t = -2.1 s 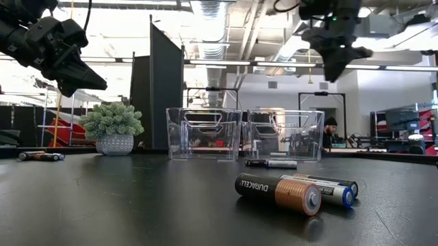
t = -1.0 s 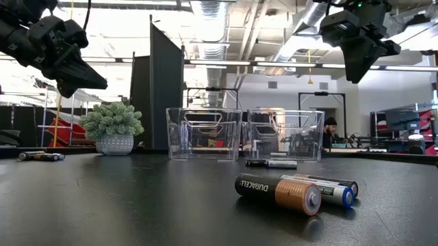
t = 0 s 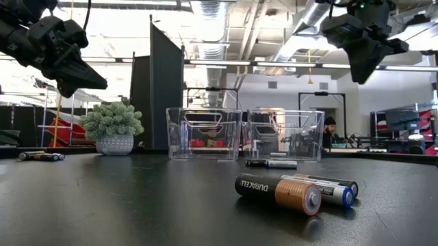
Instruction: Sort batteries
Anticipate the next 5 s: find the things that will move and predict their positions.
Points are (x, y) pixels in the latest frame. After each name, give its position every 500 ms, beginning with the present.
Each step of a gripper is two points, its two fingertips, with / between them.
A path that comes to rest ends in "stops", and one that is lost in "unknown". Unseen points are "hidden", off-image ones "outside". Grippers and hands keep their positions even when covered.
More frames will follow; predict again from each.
copper and black battery: hidden hidden hidden hidden hidden hidden hidden hidden hidden (381, 145) (289, 96)
right gripper: (361, 83)/(356, 81) (402, 109)/(397, 109) (413, 117)/(404, 116) (429, 135)/(424, 135) (437, 144)/(435, 143) (437, 148)/(431, 147) (437, 160)/(436, 157) (437, 163)/(437, 160) (424, 163)/(421, 161) (386, 146)/(381, 144) (293, 97)/(289, 94)

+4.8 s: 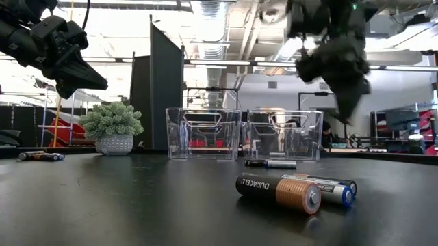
copper and black battery: (341, 120) (255, 69) (228, 71) (220, 102) (211, 133) (207, 149) (206, 153) stops
right gripper: (345, 120)/(341, 118) (257, 72)/(254, 68) (229, 73)/(226, 69) (221, 104)/(218, 101) (213, 135)/(210, 132) (209, 148)/(207, 145) (215, 133)/(212, 130) (228, 94)/(224, 90) (302, 85)/(299, 82) (375, 85)/(372, 82) (422, 108)/(419, 106)

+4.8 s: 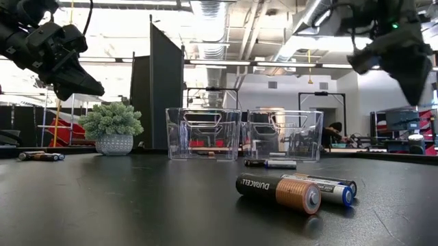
silver battery: hidden hidden hidden hidden hidden hidden hidden hidden (379, 109) (292, 68) (273, 84)
right gripper: (415, 105)/(411, 103) (432, 113)/(430, 111) (437, 135)/(437, 133) (437, 158)/(437, 154) (437, 167)/(437, 163) (437, 167)/(437, 164) (437, 166)/(437, 163) (437, 154)/(437, 152) (381, 109)/(376, 107) (293, 68)/(290, 64) (275, 84)/(272, 80)

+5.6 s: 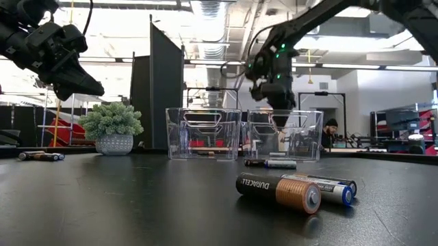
silver battery: (280, 131) (278, 148) (276, 154) stops
right gripper: (281, 131)/(279, 128) (280, 148)/(277, 146) (279, 152)/(275, 150) (280, 131)/(277, 129) (283, 97)/(280, 94) (313, 81)/(309, 77) (363, 100)/(358, 97) (413, 120)/(407, 118) (437, 137)/(437, 135) (437, 155)/(437, 152) (437, 168)/(437, 165)

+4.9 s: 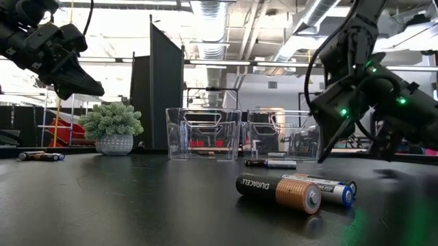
slim dark battery: hidden hidden hidden hidden hidden (288, 84) (285, 113) (283, 143) (282, 152) stops
right gripper: (437, 167)/(437, 164) (437, 169)/(437, 167) (427, 162)/(427, 160) (375, 128)/(373, 125) (322, 95)/(320, 91) (290, 86)/(286, 82) (287, 115)/(284, 112) (284, 144)/(281, 142) (285, 152)/(282, 150) (286, 142)/(283, 140) (291, 88)/(287, 85)

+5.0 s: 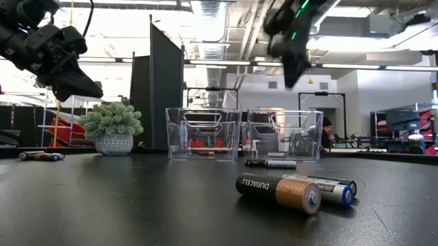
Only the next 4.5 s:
left gripper: (101, 96)/(102, 93) (101, 96)/(102, 93) (101, 94)/(102, 90) (102, 94)/(104, 88) (103, 94)/(107, 85) (84, 103)/(92, 96) (56, 122)/(59, 119) (48, 134)/(42, 132) (38, 150)/(33, 147) (38, 157)/(32, 155)
right gripper: (291, 88)/(287, 85) (307, 31)/(304, 24) (340, 71)/(333, 64) (344, 73)/(337, 66) (348, 75)/(342, 68) (350, 76)/(345, 69) (349, 75)/(344, 68) (345, 73)/(340, 65) stops

